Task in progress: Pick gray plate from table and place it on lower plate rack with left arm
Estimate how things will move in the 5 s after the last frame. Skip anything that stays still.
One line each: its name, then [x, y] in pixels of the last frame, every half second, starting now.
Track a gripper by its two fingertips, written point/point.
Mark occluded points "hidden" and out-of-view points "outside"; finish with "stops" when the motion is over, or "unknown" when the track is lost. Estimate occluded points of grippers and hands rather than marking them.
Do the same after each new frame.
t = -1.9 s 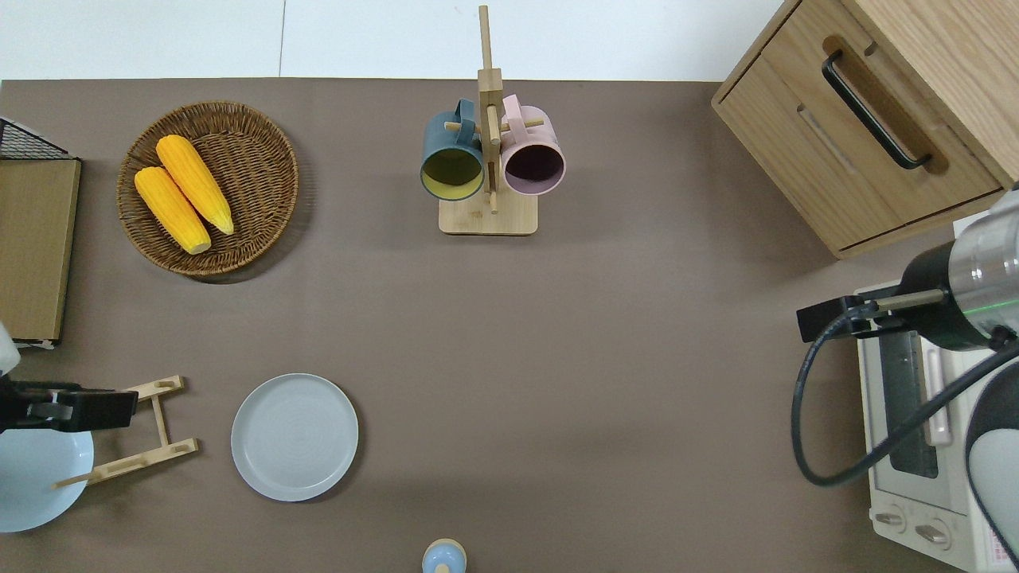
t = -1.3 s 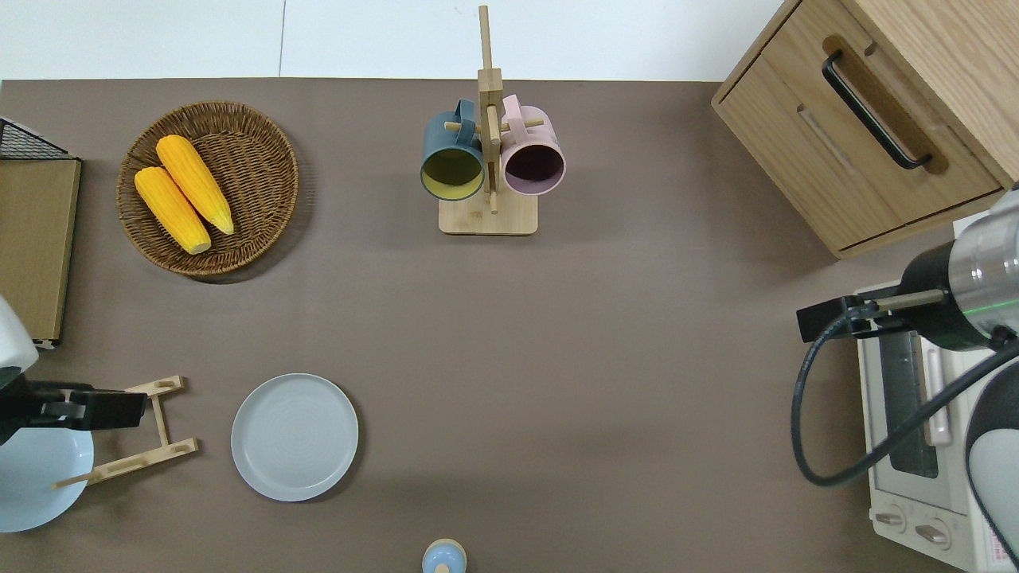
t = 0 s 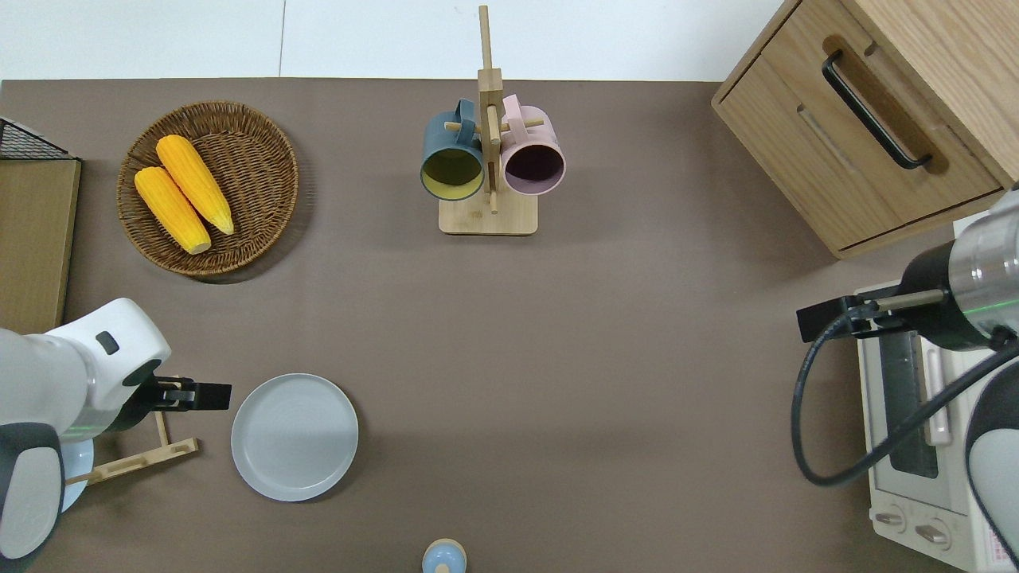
gray plate: [295, 436] [295, 436] [295, 436] [295, 436] [295, 436] [295, 436] [295, 436] [301, 424] [310, 413] [311, 422] [298, 427]
robot's left gripper: [224, 397]/[152, 393] [240, 398]/[171, 395] [252, 404]/[187, 401] [264, 413]/[202, 410] [272, 413]/[212, 410] [282, 409]/[225, 407] [288, 409]/[233, 407] [276, 406]/[249, 404] [267, 408]/[263, 407] [263, 418]/[263, 418] [247, 422]/[247, 422]

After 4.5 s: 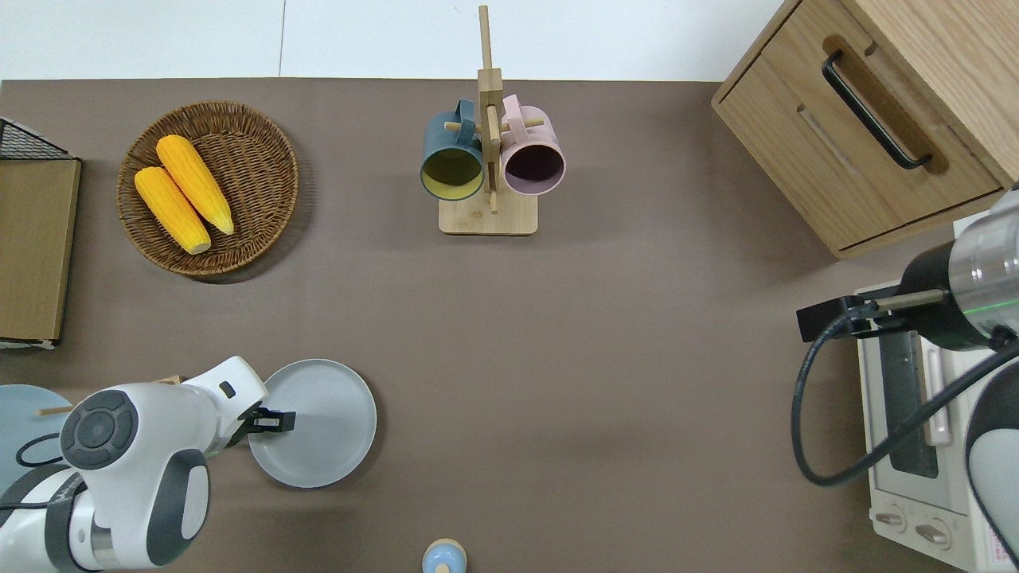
gray plate: [312, 422] [299, 427] [281, 430] [248, 432] [198, 435] [166, 435] [126, 436] [92, 441] [89, 436] [77, 431] [67, 428]
robot's left gripper: [264, 418]/[264, 418] [248, 422]/[248, 422] [229, 423]/[229, 423] [190, 426]/[190, 426] [134, 434]/[134, 434] [106, 431]/[106, 431] [43, 431]/[43, 431] outside outside outside outside

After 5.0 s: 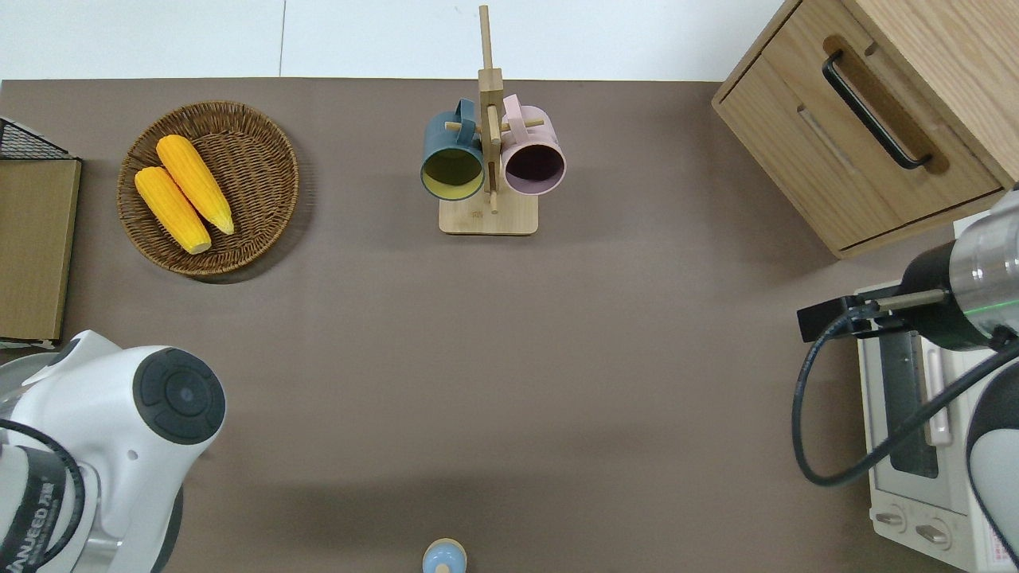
gray plate: [67, 428] [71, 428] [76, 428] [79, 428] [87, 429] [97, 429] [103, 429] stops
robot's left gripper: outside outside outside outside outside outside outside [20, 461]/[20, 461] [29, 457]/[12, 464] [60, 442]/outside [65, 413]/outside

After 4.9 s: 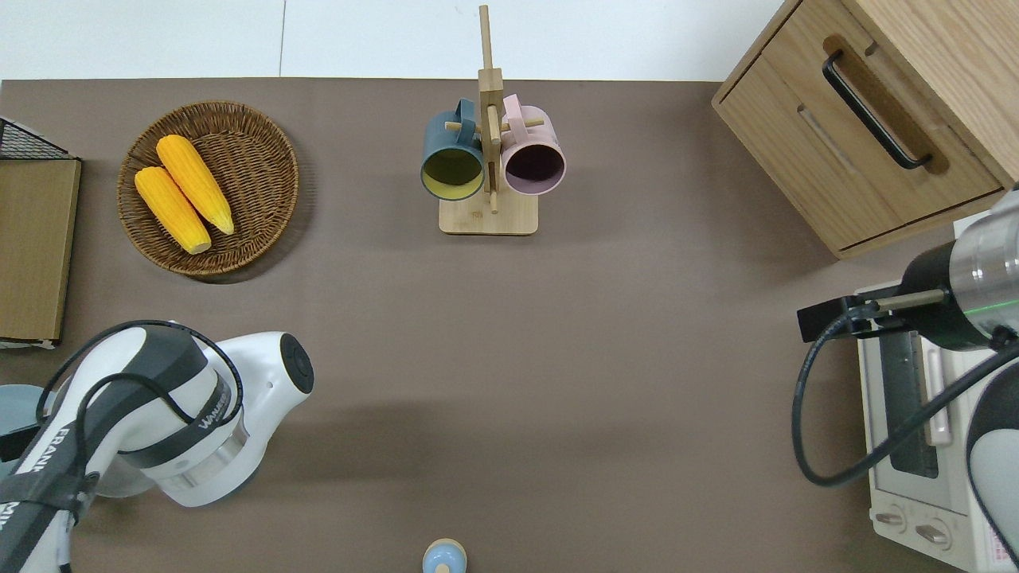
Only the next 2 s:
robot's left gripper: [62, 423]/outside [75, 387]/outside [118, 370]/[22, 401] [177, 360]/[77, 389] [219, 358]/[116, 378]

